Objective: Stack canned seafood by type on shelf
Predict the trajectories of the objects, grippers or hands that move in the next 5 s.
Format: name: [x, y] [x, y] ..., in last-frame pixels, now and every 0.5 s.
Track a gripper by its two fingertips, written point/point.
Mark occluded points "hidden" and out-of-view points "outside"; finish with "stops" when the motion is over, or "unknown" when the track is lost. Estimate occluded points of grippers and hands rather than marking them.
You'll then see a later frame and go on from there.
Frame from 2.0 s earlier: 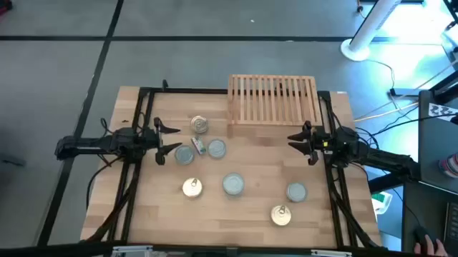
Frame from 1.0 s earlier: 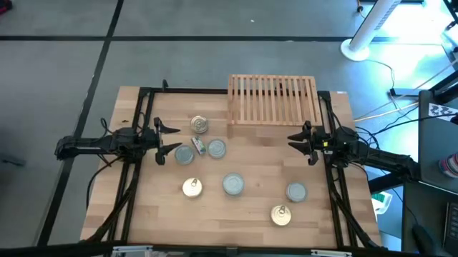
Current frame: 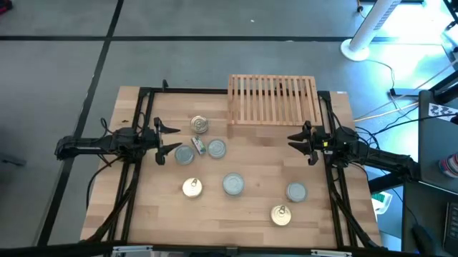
robot's left gripper: [181, 132]/[182, 144] [178, 128]/[180, 140] [177, 126]/[178, 139] [177, 126]/[178, 138] [189, 132]/[189, 144] [200, 139]/[198, 152] [203, 141]/[198, 152] [202, 139]/[196, 148] [201, 136]/[195, 145] [200, 140]/[195, 147] [200, 139]/[197, 144]

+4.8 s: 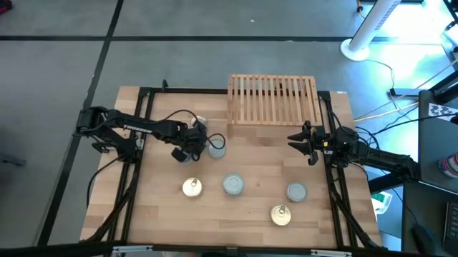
silver can with green label: [198, 146] [207, 141] [223, 135] [242, 128] [247, 112] [250, 97] [243, 89] stops
robot's left gripper: [199, 141]/[196, 145] [204, 136]/[202, 142] [219, 145]/[217, 151] [241, 125]/[241, 130] [250, 108]/[252, 110] [247, 95]/[249, 95] [240, 90]/[243, 89] [239, 93]/[242, 92] [238, 92]/[242, 92] stops
robot's right gripper: [288, 143]/[287, 138] [288, 143]/[287, 138] [288, 143]/[287, 137] [290, 139]/[290, 132] [299, 125]/[301, 119] [290, 115]/[293, 108] [262, 101]/[265, 95] [244, 93]/[246, 87] [241, 97]/[243, 91] [241, 97]/[243, 91] [243, 94]/[246, 88]

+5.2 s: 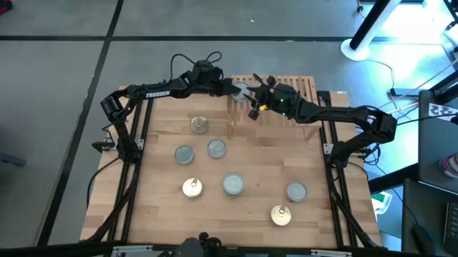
robot's left gripper: [235, 93]/[241, 92] [235, 94]/[241, 92] [235, 92]/[240, 91] [230, 86]/[235, 85] [230, 83]/[233, 85] [220, 87]/[221, 96] [215, 126]/[214, 137] [212, 144]/[212, 156] [222, 165]/[217, 179] [227, 185]/[220, 194] [226, 188]/[222, 192]
robot's right gripper: [243, 94]/[246, 89] [246, 95]/[249, 90] [248, 94]/[252, 89] [249, 92]/[252, 87] [253, 90]/[257, 85] [259, 91]/[262, 86] [254, 119]/[254, 112] [257, 153]/[255, 146] [254, 170]/[253, 164] [250, 174]/[252, 170] [247, 176]/[249, 173]

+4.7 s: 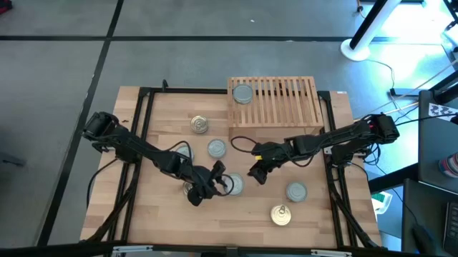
flat silver can: [233, 184] [233, 184] [233, 184] [233, 184] [233, 184] [234, 184] [232, 186] [228, 188] [225, 199] [221, 232] [220, 233]
robot's right gripper: [248, 176]/[250, 172] [247, 176]/[250, 172] [245, 179]/[251, 173] [240, 182]/[245, 176] [239, 181]/[244, 175] [239, 181]/[244, 175] [239, 184]/[244, 179] [239, 184]/[245, 179] [238, 182]/[243, 177] [239, 184]/[243, 177] [241, 187]/[242, 178]

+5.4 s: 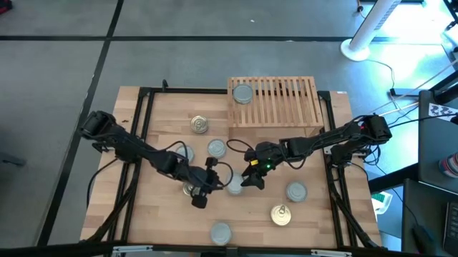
robot's left gripper: [224, 186]/[223, 189] [219, 200]/[218, 207] [215, 217]/[216, 222] [213, 222]/[215, 226] stops
robot's right gripper: [241, 186]/[242, 177] [242, 187]/[241, 176] [244, 187]/[242, 176] [251, 201]/[243, 187] [252, 203]/[243, 190] [249, 198]/[241, 185] [250, 209]/[242, 196] [250, 215]/[241, 204] [251, 217]/[242, 206] [250, 218]/[240, 208] [247, 219]/[238, 210]

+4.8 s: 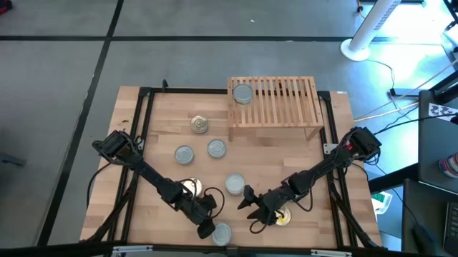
flat silver can: [221, 233] [222, 233] [224, 229] [227, 225] [229, 221] stops
robot's left gripper: [212, 224]/[214, 228] [214, 225]/[214, 226] [216, 223]/[216, 223] [221, 215]/[221, 215] [222, 213]/[222, 213] stops

